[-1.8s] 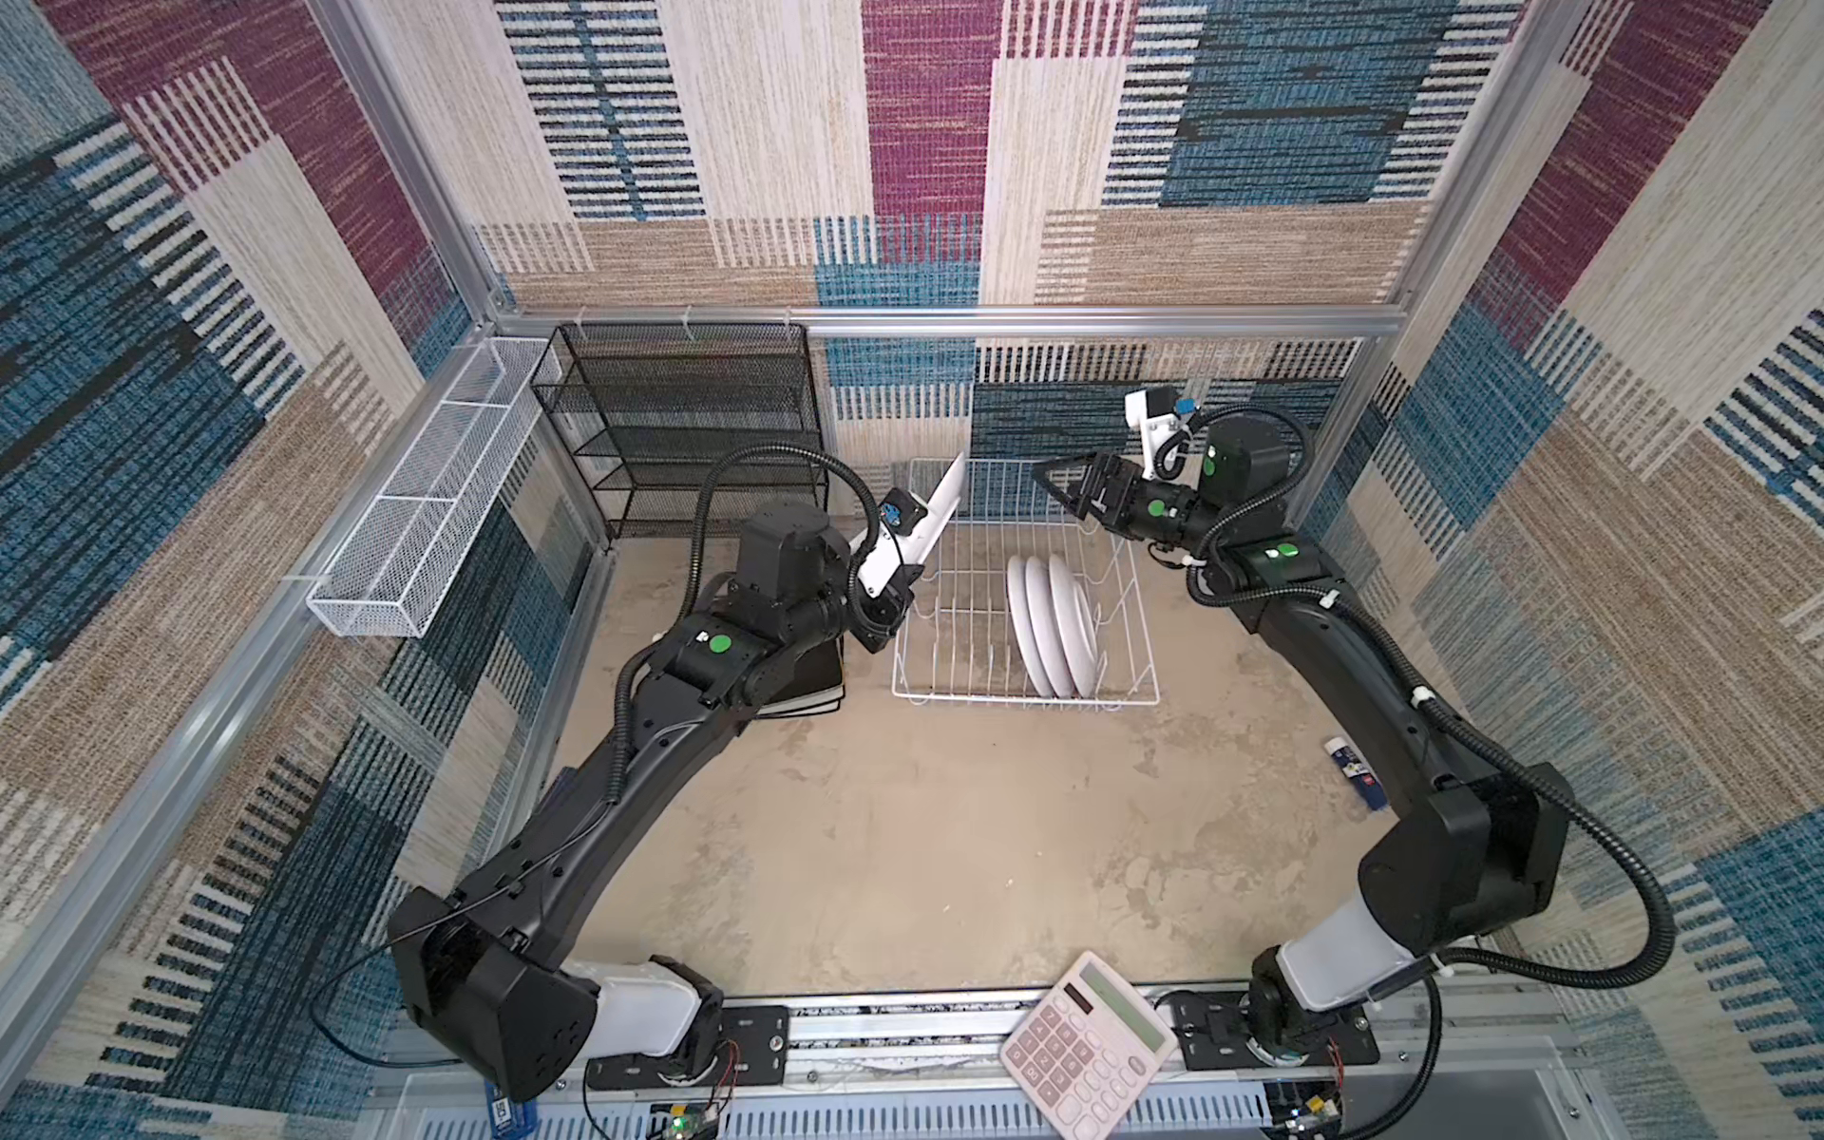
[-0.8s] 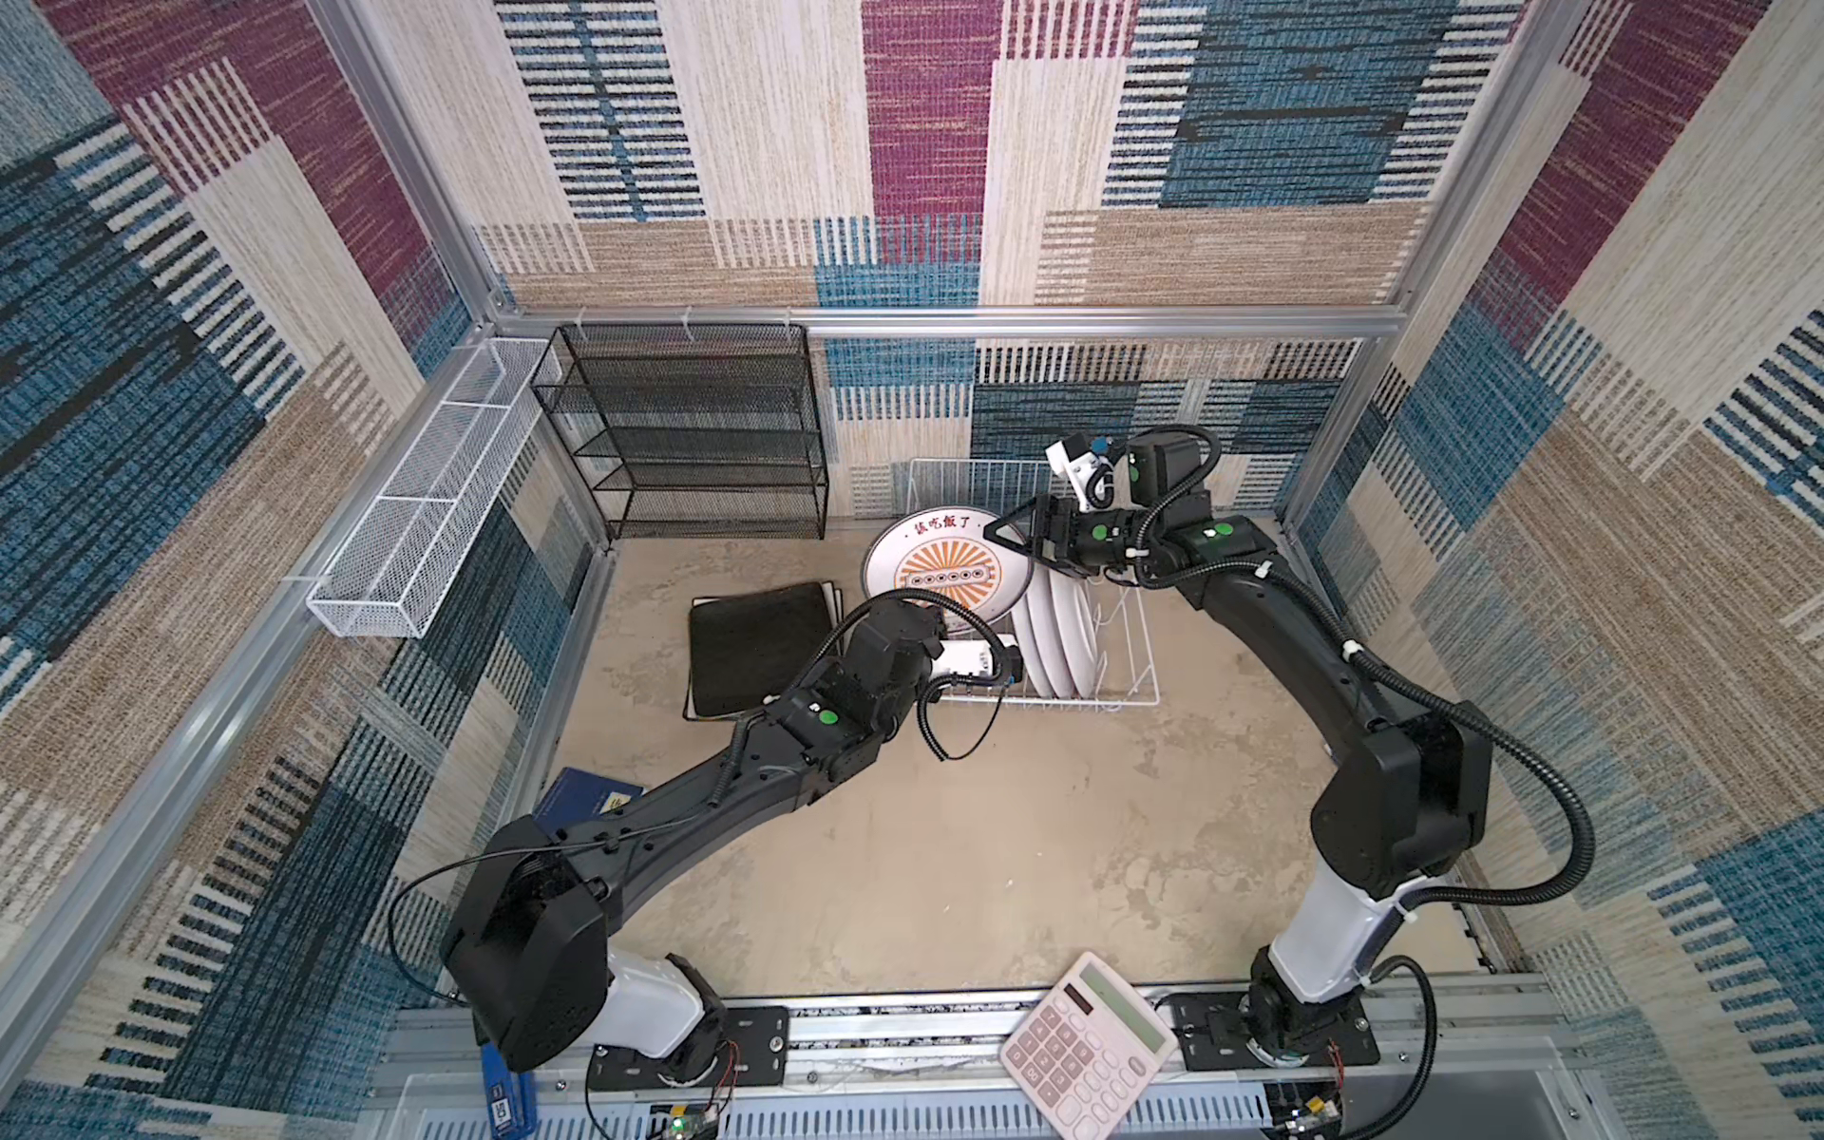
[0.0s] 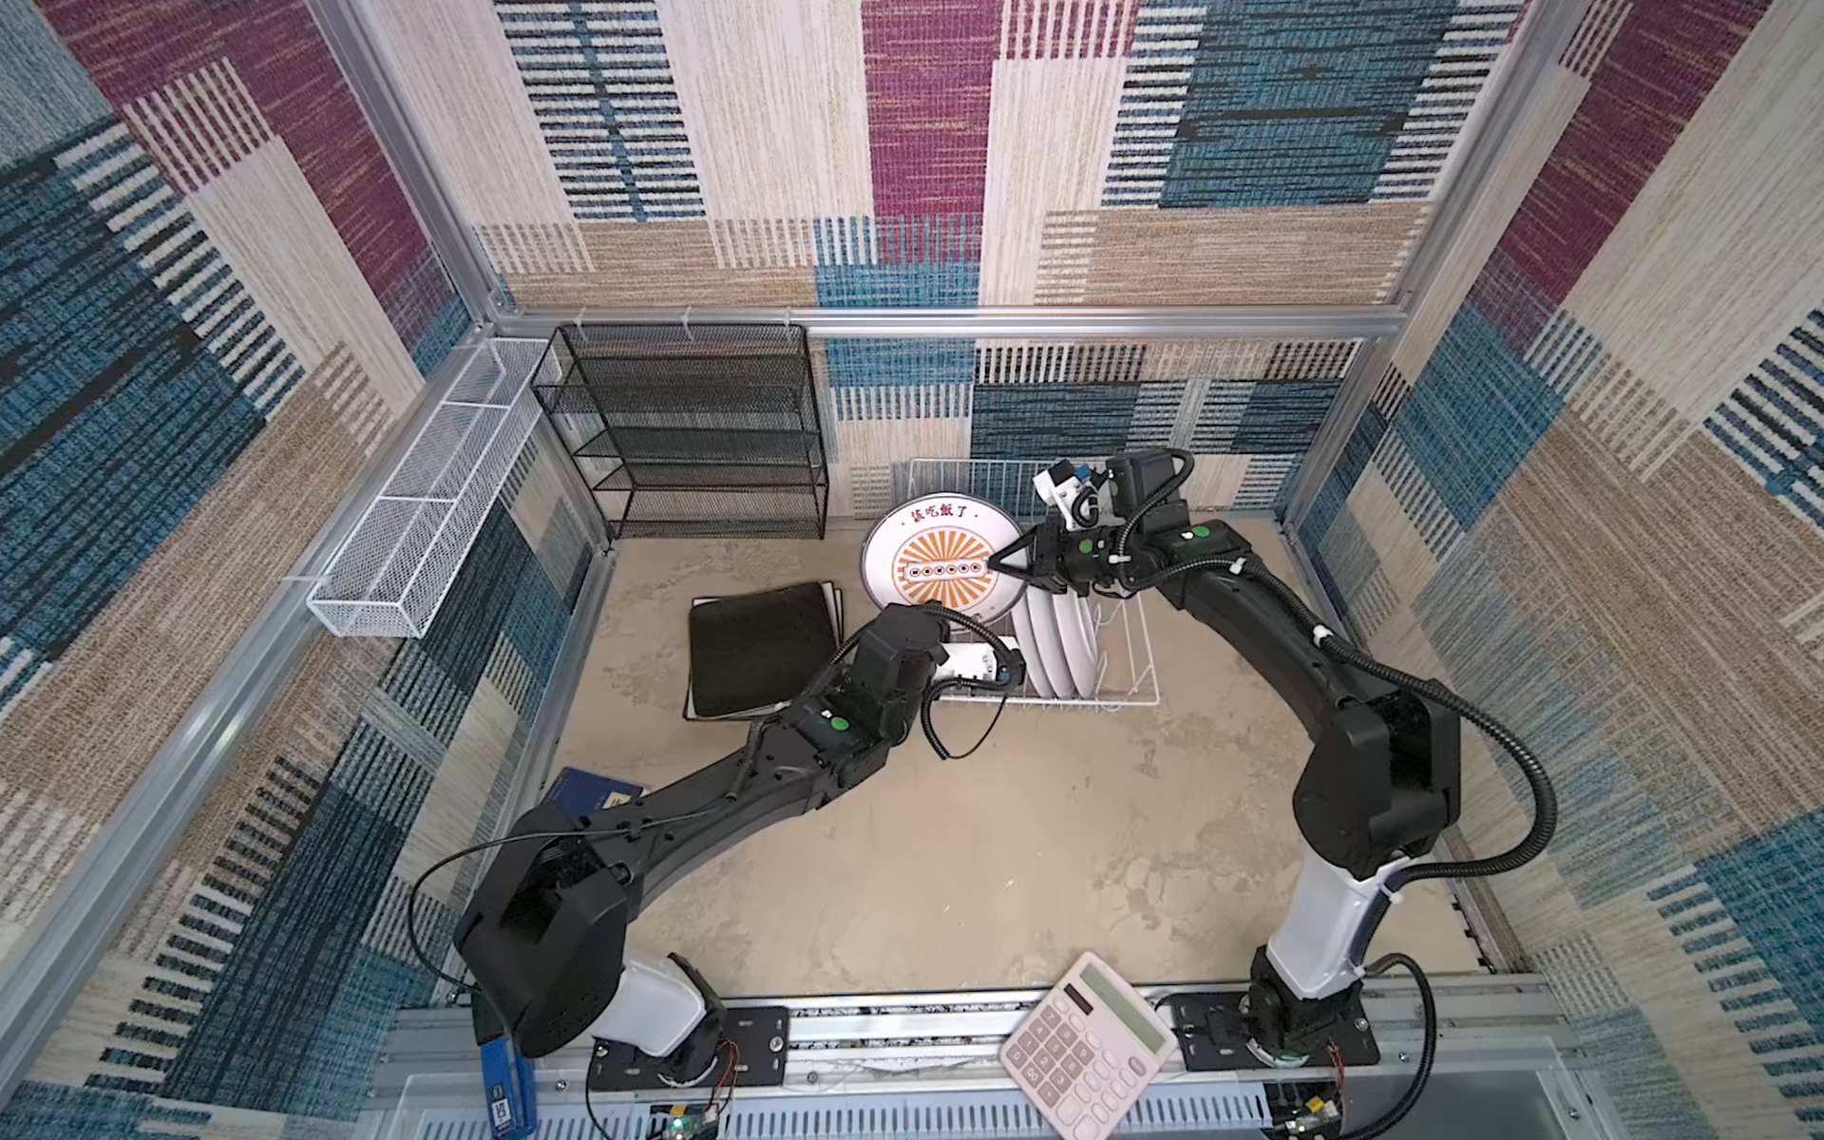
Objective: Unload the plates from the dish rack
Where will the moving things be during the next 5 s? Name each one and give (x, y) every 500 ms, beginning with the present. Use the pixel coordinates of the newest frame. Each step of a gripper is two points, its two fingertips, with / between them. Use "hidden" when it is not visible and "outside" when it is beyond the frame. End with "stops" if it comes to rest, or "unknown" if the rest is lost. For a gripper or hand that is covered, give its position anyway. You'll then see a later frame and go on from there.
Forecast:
orange sunburst plate: (946, 561) (970, 542) (986, 516) (987, 508) (980, 519) (975, 528) (968, 530) (948, 553) (931, 638) (919, 739) (928, 797)
robot's left gripper: (934, 603)/(934, 608) (930, 566)/(934, 615) (922, 529)/(969, 594) (850, 495)/(911, 506) (896, 517)/(927, 502) (919, 537)/(930, 530) (921, 540)/(923, 538) (895, 534)/(898, 532) (876, 643)/(879, 642) (867, 729)/(870, 728) (875, 784)/(878, 782)
robot's right gripper: (989, 563)/(995, 567) (997, 561)/(1000, 563) (1040, 508)/(1042, 511) (1040, 510)/(1042, 512) (1026, 520)/(1028, 522) (1022, 527)/(1024, 529) (1020, 521)/(1031, 530) (1045, 498)/(1086, 502) (1014, 586)/(1062, 549) (1010, 694)/(1047, 630) (1013, 728)/(1044, 655)

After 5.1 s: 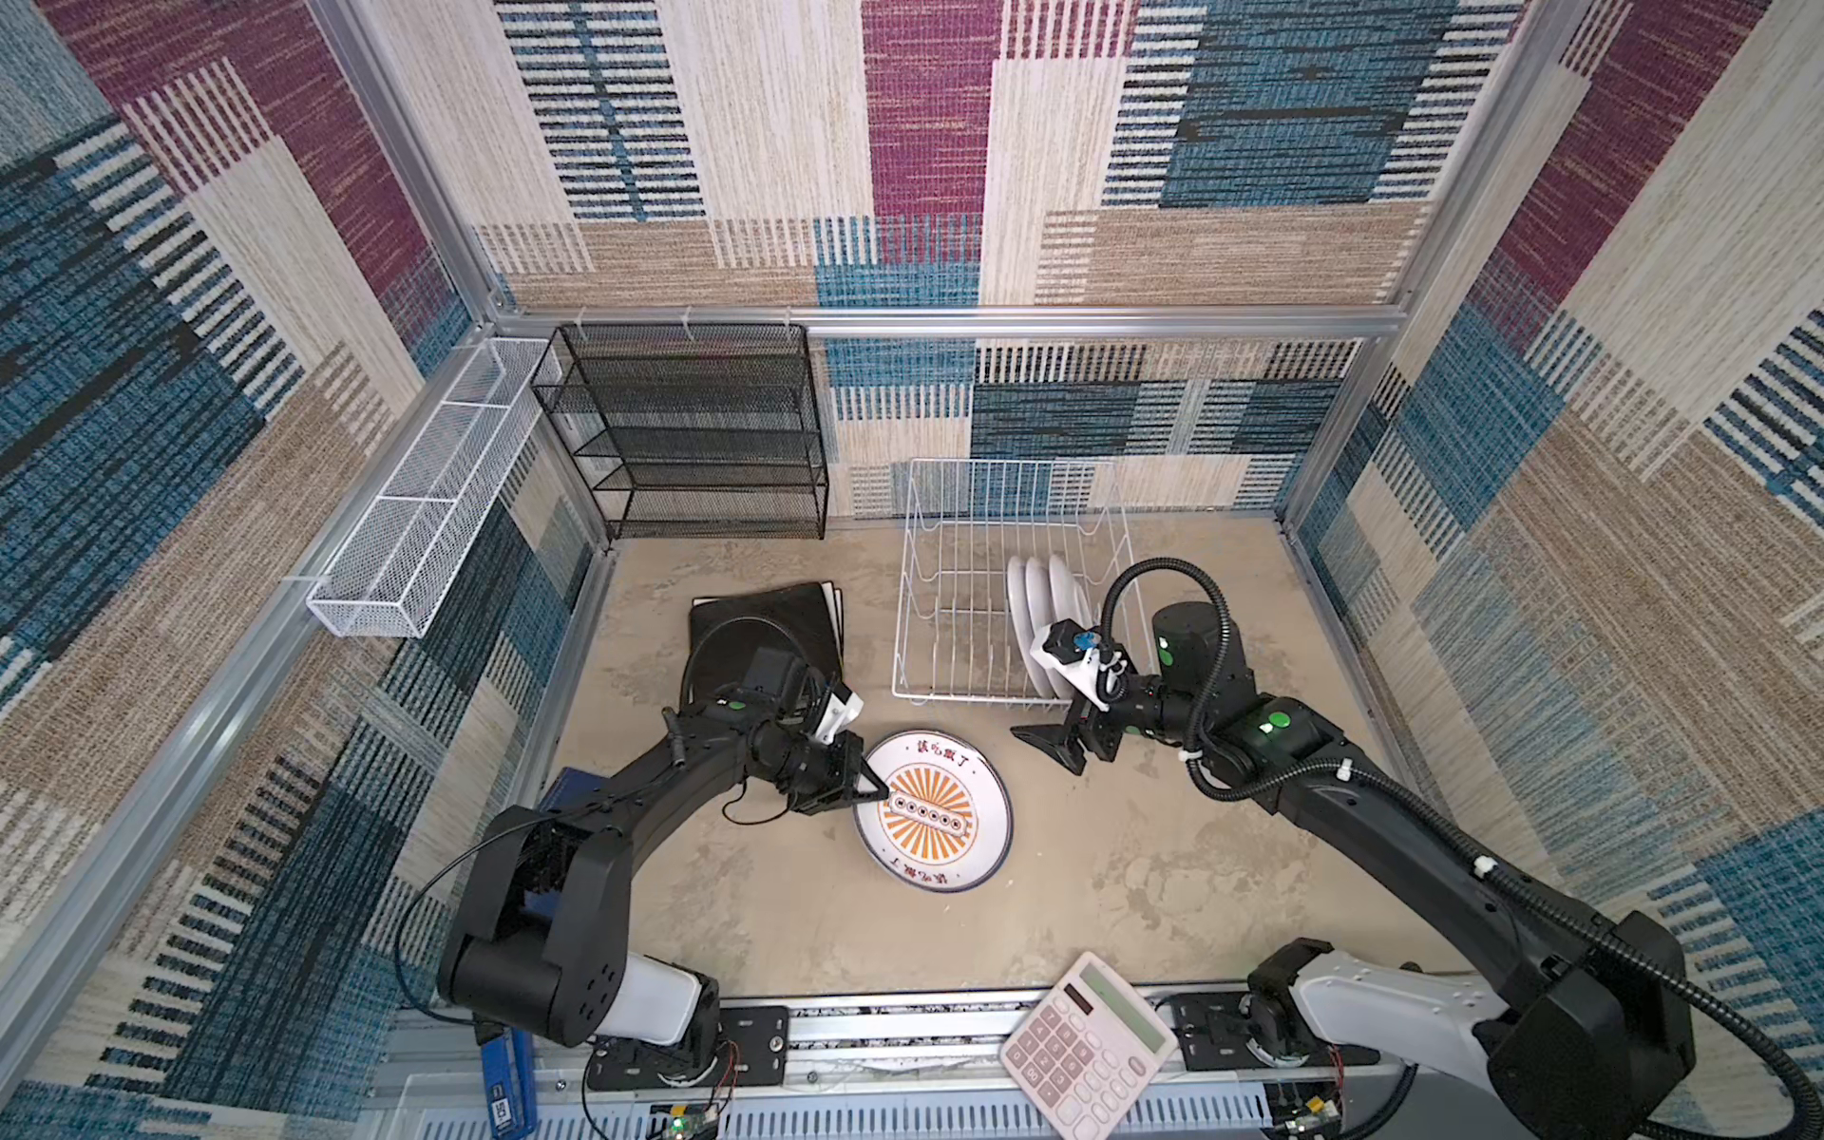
robot's left gripper: (882, 796)/(886, 794) (897, 809)/(900, 807) (886, 829)/(908, 816) (853, 819)/(893, 802) (844, 711)/(891, 700) (893, 633)/(940, 625) (970, 616)/(1004, 610) (997, 618)/(1025, 610) (1006, 614)/(1028, 608) (1025, 623)/(1040, 618) (1036, 622)/(1039, 621)
robot's right gripper: (1013, 730)/(1042, 658) (1011, 731)/(1042, 661) (1010, 727)/(1042, 658) (1006, 704)/(1043, 638) (1007, 655)/(1058, 602) (1053, 622)/(1110, 592) (1065, 619)/(1125, 600) stops

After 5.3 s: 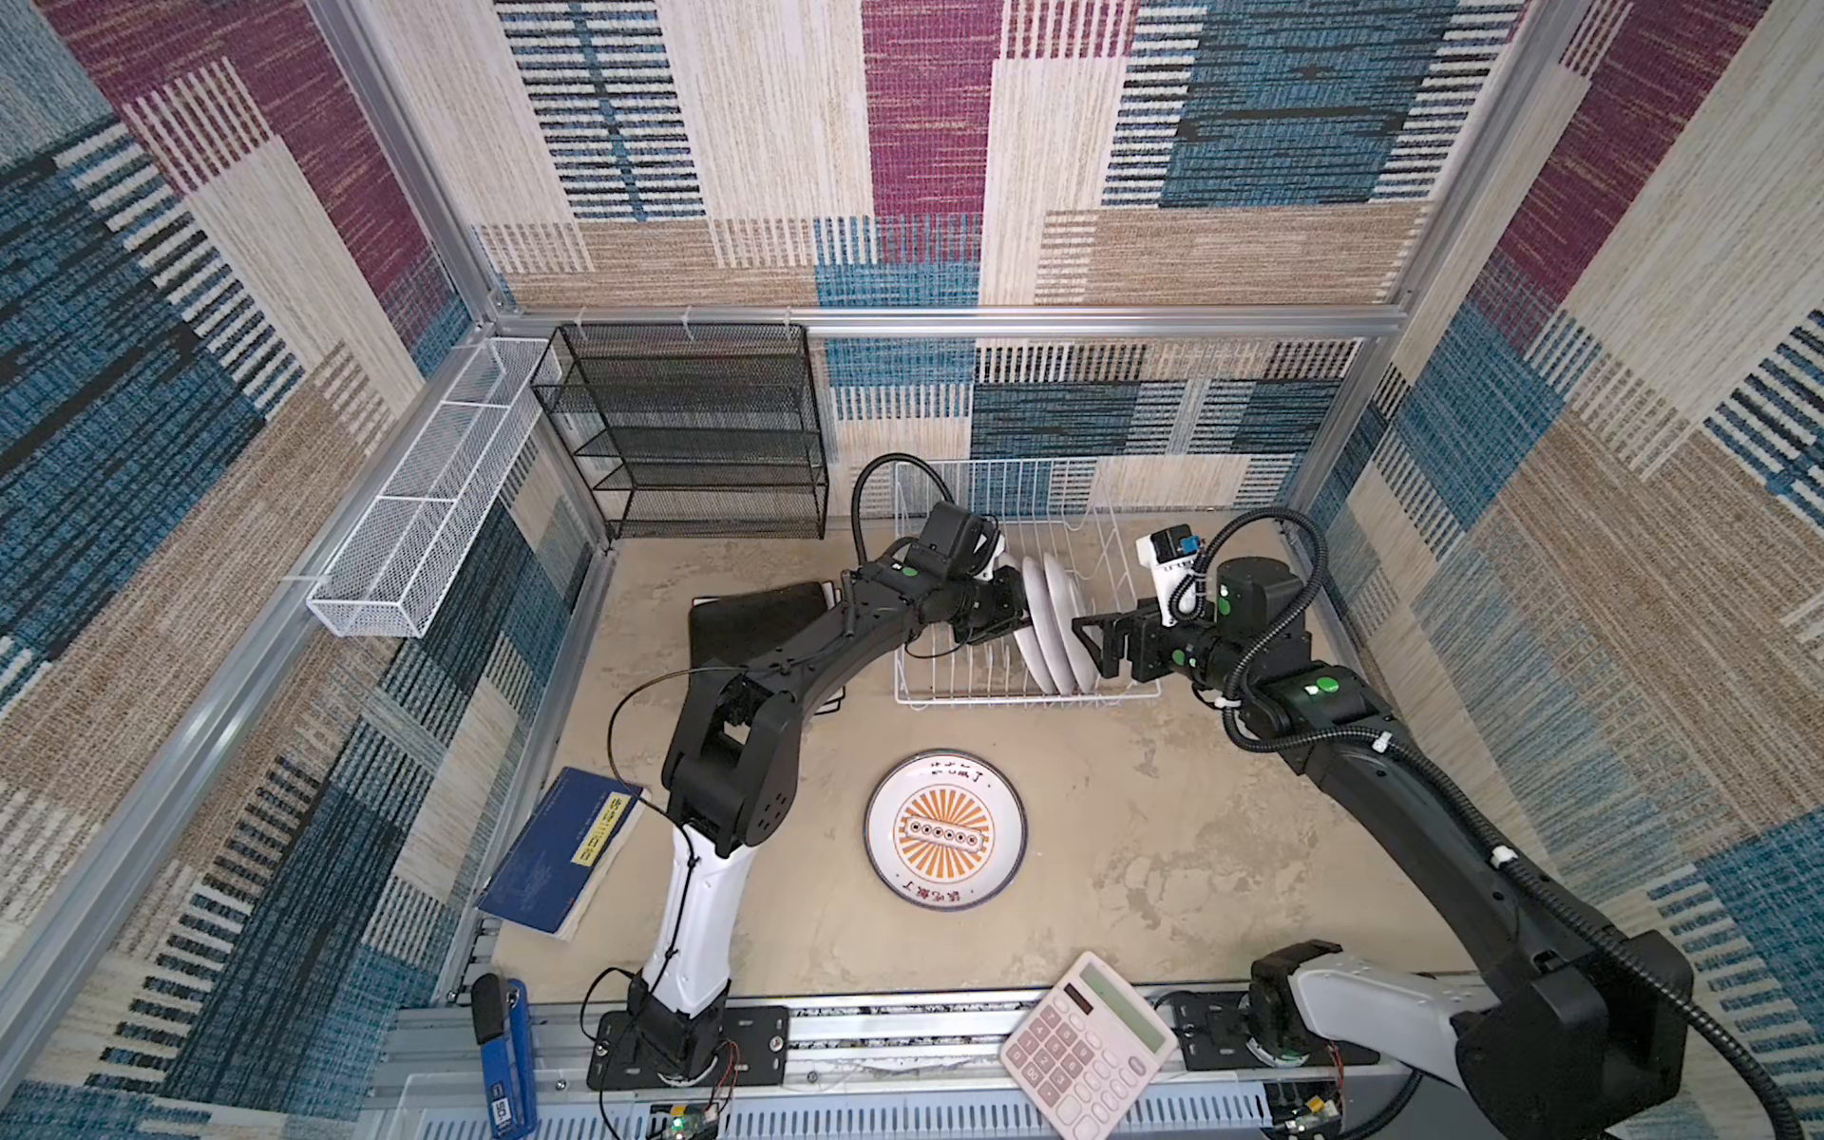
plate with red characters: (1026, 621) (1019, 599) (996, 578) (963, 556) (918, 522) (940, 556) (946, 581) (946, 573) (949, 550) (989, 527) (986, 533)
robot's left gripper: (1035, 619)/(1039, 617) (1031, 596)/(1035, 594) (1012, 579)/(1016, 578) (973, 566)/(978, 565) (914, 562)/(919, 565) (914, 607)/(917, 613) (928, 624)/(929, 630) (926, 617)/(925, 622) (917, 574)/(933, 624) (899, 532)/(953, 581) (881, 542)/(920, 534)
robot's right gripper: (1075, 624)/(1137, 606) (1077, 617)/(1140, 600) (1075, 605)/(1137, 589) (1065, 585)/(1122, 574) (1043, 498)/(1089, 503) (1011, 496)/(1045, 510) (989, 569)/(1015, 582) (996, 587)/(999, 590) (1004, 562)/(1007, 565) (1041, 540)/(1044, 542) (1038, 545)/(1041, 547)

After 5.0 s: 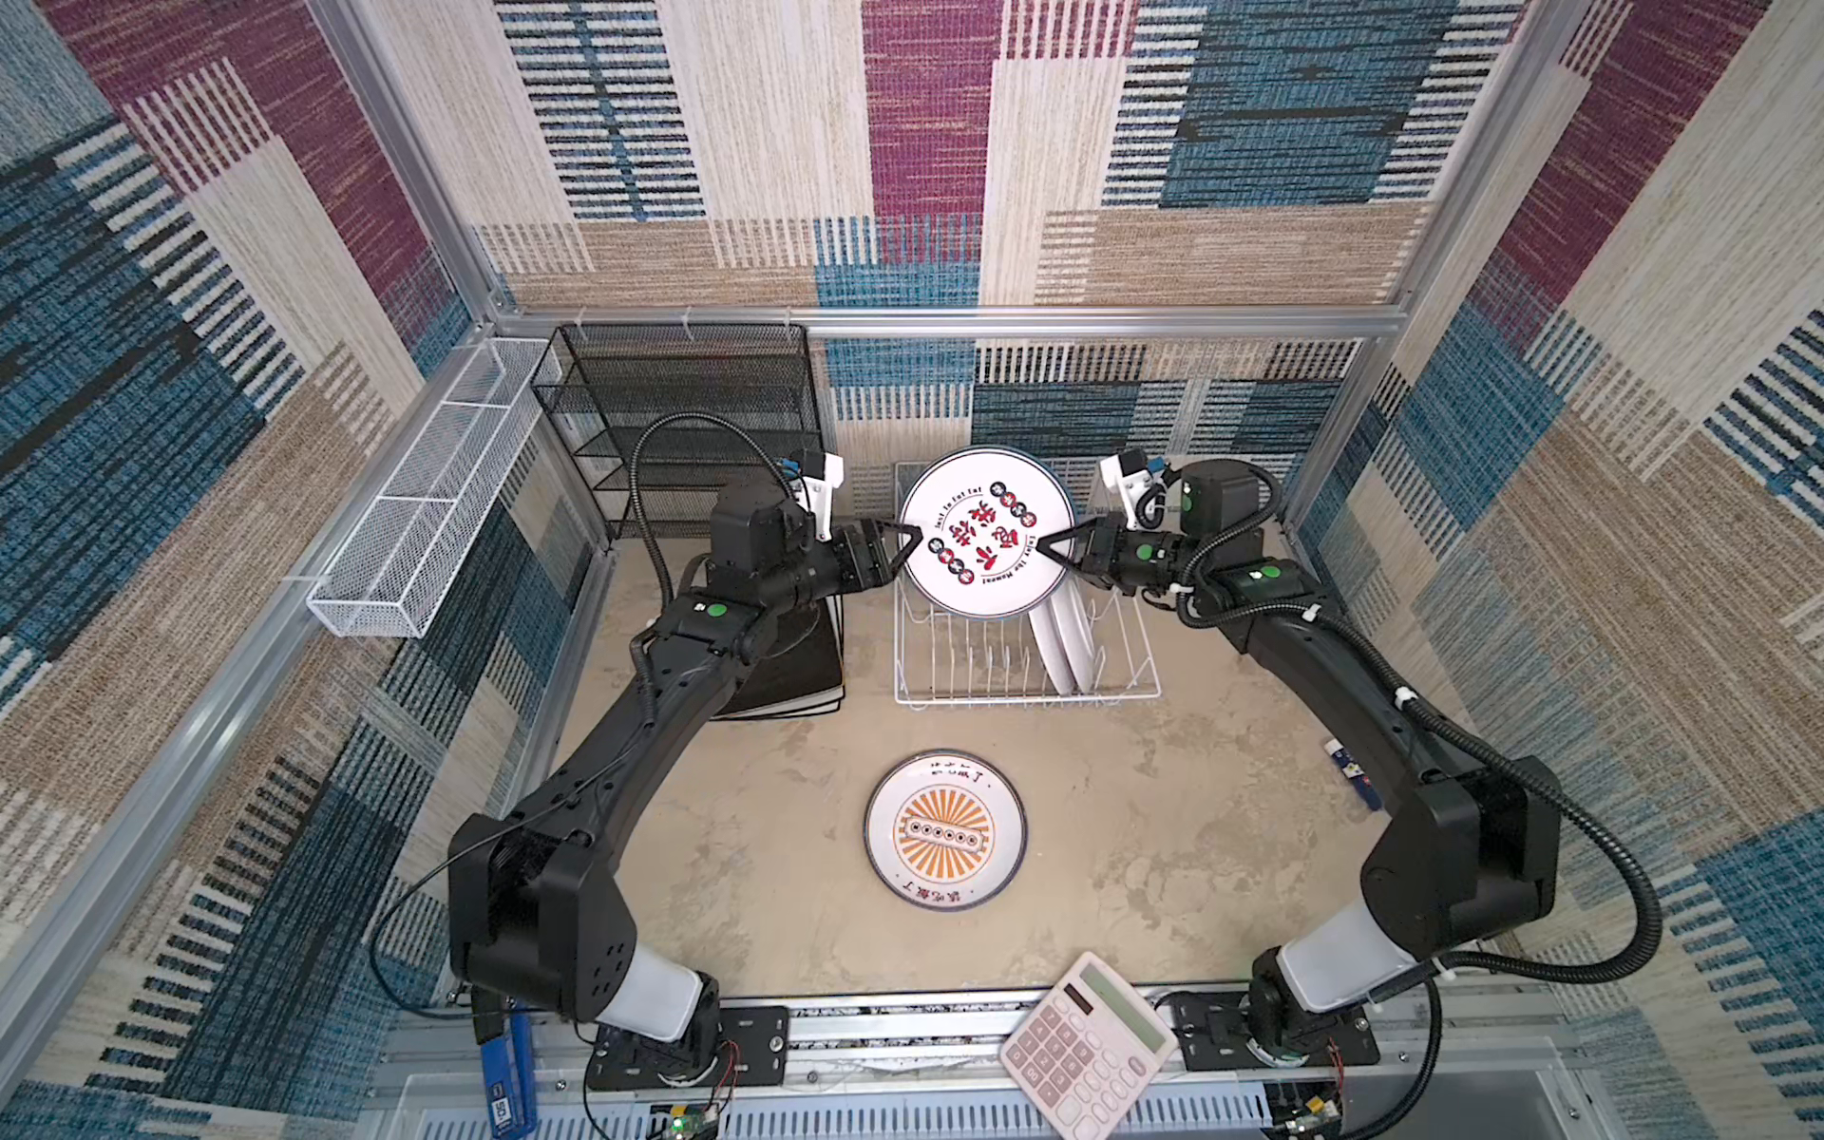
plate with red characters: (986, 533) (977, 547) (977, 553) (951, 594) (925, 657) (909, 761) (918, 804) (925, 814) (927, 816) (935, 820) (943, 824)
robot's left gripper: (881, 542)/(920, 534) (923, 557)/(937, 549) (930, 560)/(933, 558) (898, 565)/(901, 563) (876, 656)/(879, 655) (860, 762)/(864, 760) (870, 805)/(873, 803) (880, 812)/(892, 806) (854, 801)/(882, 790) (861, 803)/(887, 795) (869, 690)/(902, 682)
robot's right gripper: (1038, 545)/(1041, 547) (1028, 556)/(1030, 558) (1023, 555)/(1030, 562) (1039, 526)/(1077, 528) (1050, 593)/(1096, 555) (1020, 702)/(1050, 636) (1015, 707)/(1045, 641) (1014, 705)/(1046, 641) (1014, 704)/(1047, 640) (1016, 703)/(1052, 639) (1029, 662)/(1081, 612)

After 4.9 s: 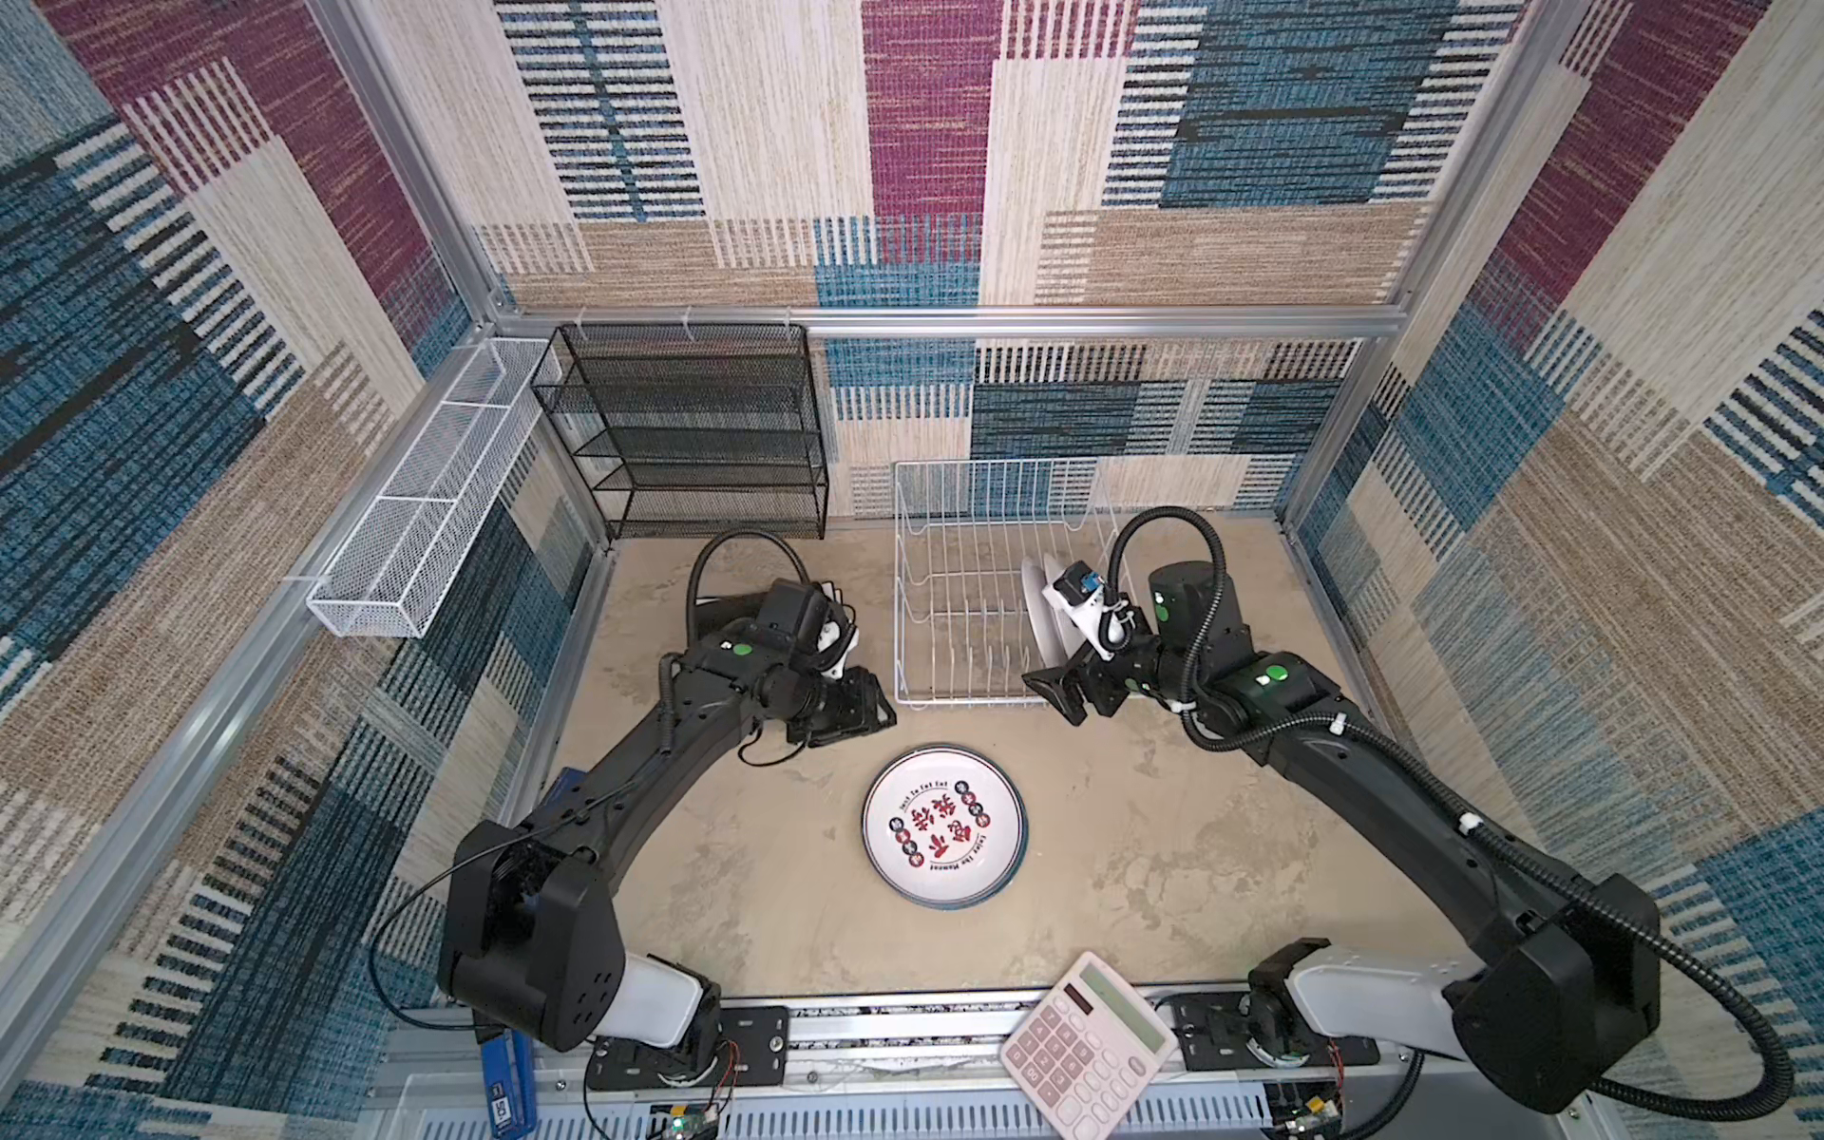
white plate with black emblem: (1049, 624) (1049, 624) (1049, 624) (1049, 624) (1049, 624) (1049, 623) (1042, 609) (1021, 587) (993, 555) (958, 510) (958, 539)
robot's left gripper: (862, 728)/(894, 720) (936, 604)/(973, 599) (1004, 608)/(1033, 602) (1022, 614)/(1044, 609) (1040, 615)/(1048, 612) (1048, 608)/(1051, 606) (1046, 592)/(1049, 590) (1020, 568)/(1024, 566) (993, 540)/(997, 538) (964, 526)/(968, 527) (932, 595)/(935, 599)
robot's right gripper: (1025, 678)/(1072, 623) (1083, 625)/(1149, 602) (1101, 624)/(1168, 609) (1102, 619)/(1170, 604) (1099, 612)/(1167, 597) (1100, 617)/(1168, 603) (1104, 615)/(1173, 601) (1104, 613)/(1172, 601) (1096, 597)/(1161, 586) (1081, 562)/(1138, 561) (1048, 494)/(1089, 496)

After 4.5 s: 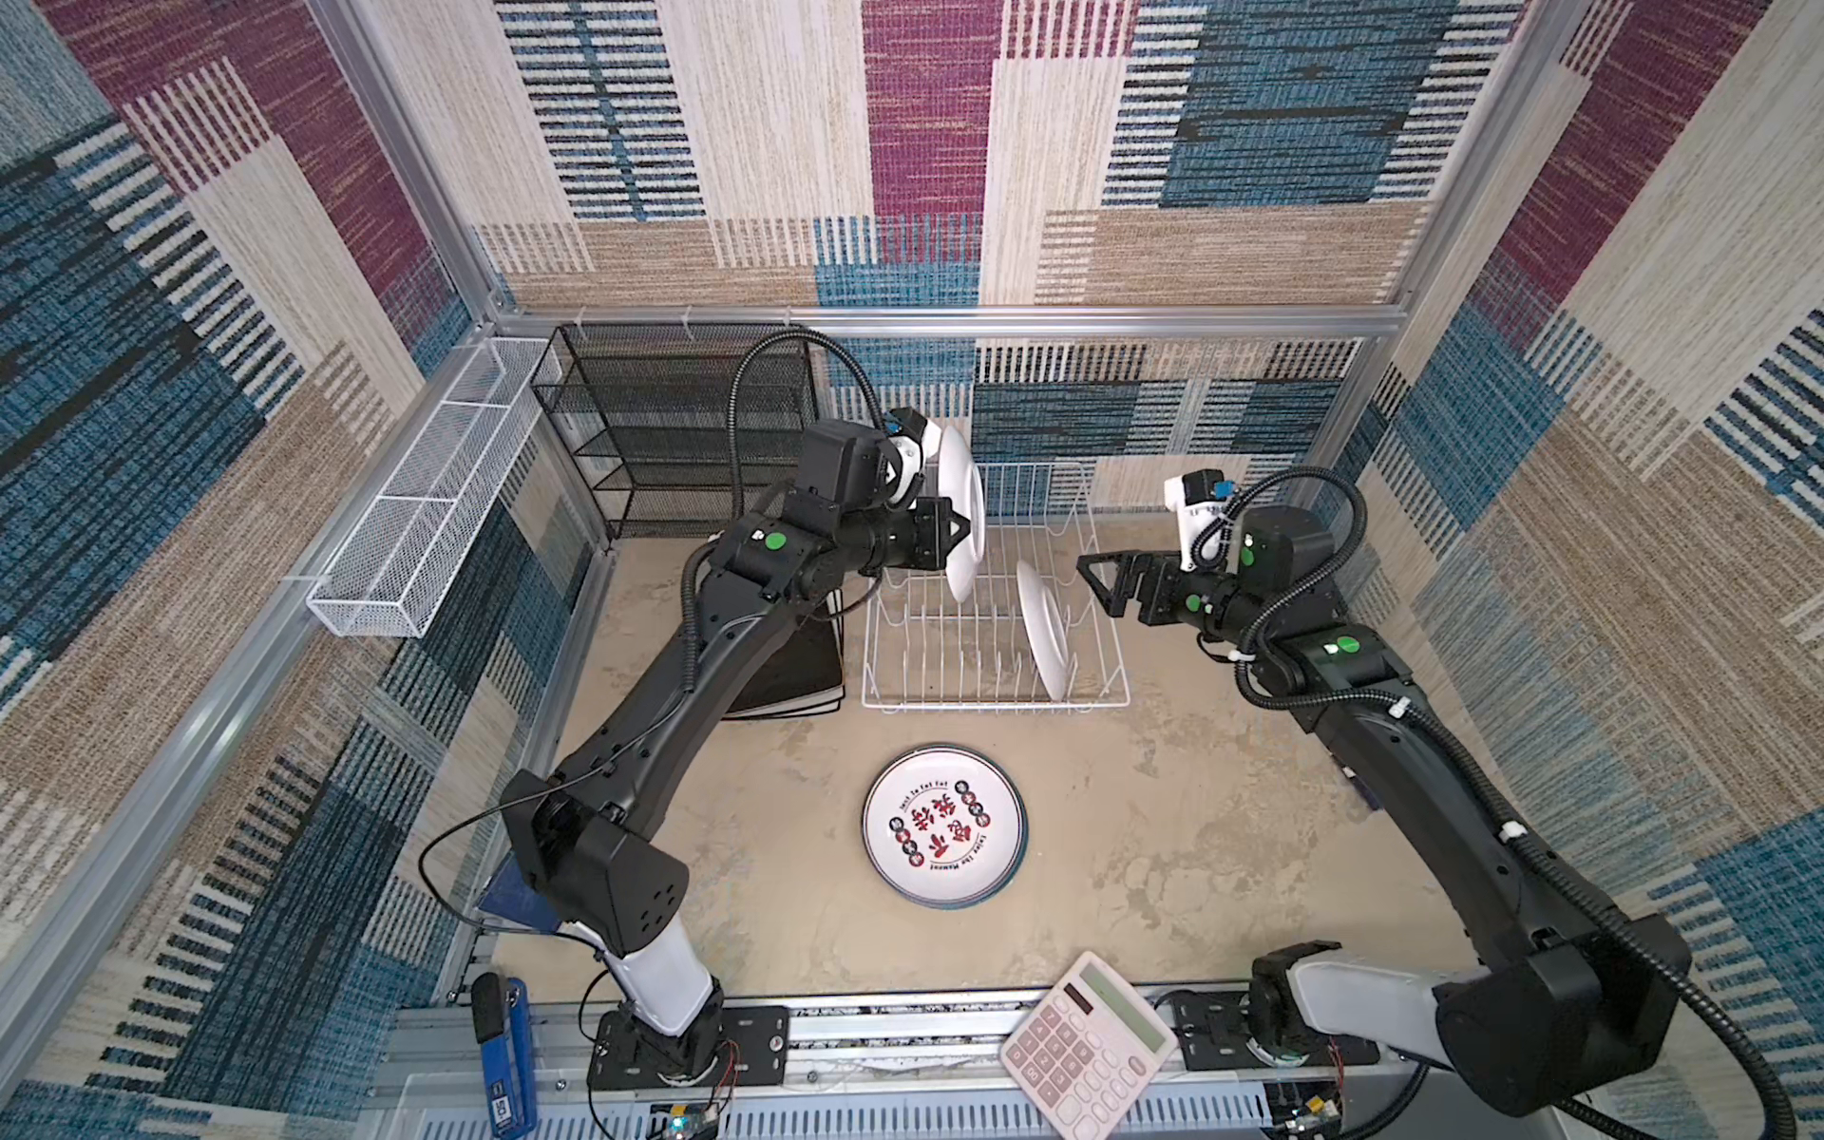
white plate with black emblem: (958, 510) (958, 539) (959, 563) (966, 570) (966, 571) (982, 548) (997, 537) (1000, 543) (998, 551) (995, 556) (963, 611)
robot's left gripper: (964, 526)/(968, 527) (932, 595)/(935, 599) (945, 620)/(946, 625) (947, 620)/(947, 624) (944, 625)/(944, 629) (928, 578)/(945, 637) (863, 523)/(917, 564) (915, 546)/(948, 543) (948, 550)/(950, 549) (940, 545)/(943, 543) (901, 598)/(905, 597)
robot's right gripper: (1081, 562)/(1138, 561) (1048, 494)/(1089, 496) (1021, 523)/(1052, 532) (1016, 564)/(1035, 572) (1021, 571)/(1024, 573) (1040, 551)/(1042, 553) (1056, 539)/(1058, 541) (1056, 541)/(1059, 543) (1052, 547)/(1054, 549) (1054, 534)/(1083, 540) (1075, 569)/(1126, 540)

